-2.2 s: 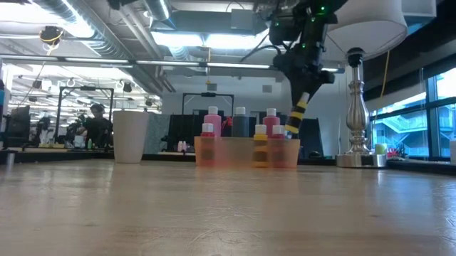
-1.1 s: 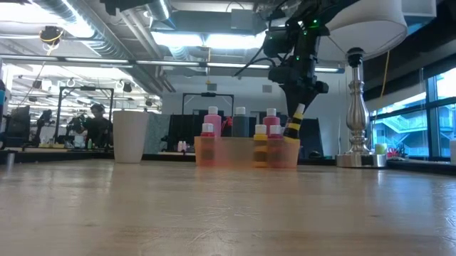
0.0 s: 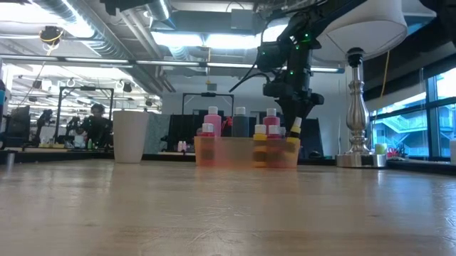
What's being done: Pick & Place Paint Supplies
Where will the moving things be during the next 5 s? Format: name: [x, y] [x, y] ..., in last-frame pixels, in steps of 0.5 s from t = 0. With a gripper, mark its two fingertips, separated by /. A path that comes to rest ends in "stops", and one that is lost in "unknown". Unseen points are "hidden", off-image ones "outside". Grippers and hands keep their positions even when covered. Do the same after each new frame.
yellow paint bottle: [293, 138] [293, 138] [290, 140] [286, 145] [283, 146] stops
robot's right gripper: [288, 130]/[294, 131] [288, 130]/[295, 131] [284, 129]/[292, 131] [285, 129]/[294, 131] [285, 117]/[294, 119] [311, 78]/[318, 89] [337, 57]/[337, 72] [331, 44]/[336, 62] outside/[318, 9] outside outside

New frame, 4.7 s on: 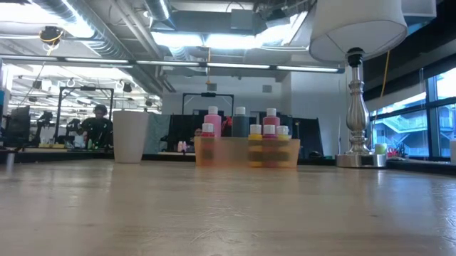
blue paint bottle: [0, 114] [0, 114] [0, 114] [0, 114] [0, 114] [0, 114] [0, 111] [0, 84] [14, 40] [32, 17] [96, 19]
robot's left gripper: outside outside outside outside [23, 74]/outside [10, 88]/outside [2, 120]/outside outside [35, 47]/outside [37, 22]/[5, 7] [99, 19]/[84, 7]

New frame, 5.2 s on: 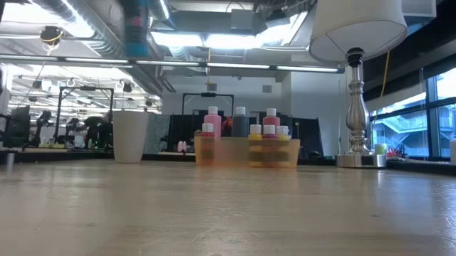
blue paint bottle: [135, 22] [183, 53] [199, 86] [207, 107] [210, 111] [205, 112] [203, 111] [204, 112] [207, 114] [210, 121] [210, 121]
robot's left gripper: [138, 24]/[127, 16] [185, 54]/[178, 53] [203, 83]/[198, 83] [209, 106]/[204, 107] [211, 109]/[207, 110] [206, 110]/[202, 111] [204, 110]/[199, 110] [204, 110]/[200, 110] [208, 111]/[204, 111] [209, 121]/[207, 121] [207, 120]/[208, 121]

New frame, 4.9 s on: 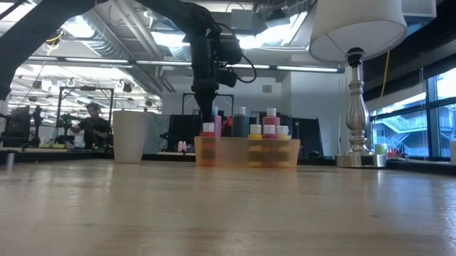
blue paint bottle: [210, 122] [209, 119] [209, 119] [208, 119] [207, 119] [207, 119] [207, 119] [208, 120] [208, 123] [208, 132] [208, 136]
robot's left gripper: [208, 120]/[208, 121] [208, 117]/[211, 118] [208, 116]/[213, 117] [205, 117]/[212, 117] [201, 117]/[210, 117] [202, 118]/[212, 117] [202, 118]/[212, 118] [204, 118]/[214, 118] [203, 127]/[213, 127] [202, 136]/[212, 137] [205, 137]/[215, 137]

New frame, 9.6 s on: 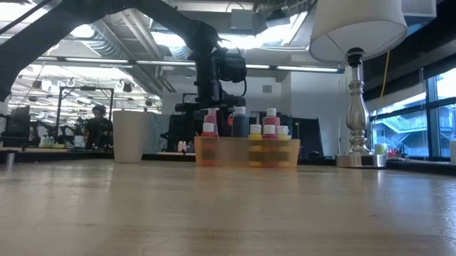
robot's left gripper: [203, 138]/[220, 137] [203, 138]/[220, 137] [204, 138]/[220, 137] [203, 127]/[219, 125] [195, 101]/[210, 97] [186, 25]/[194, 11] outside outside outside outside outside

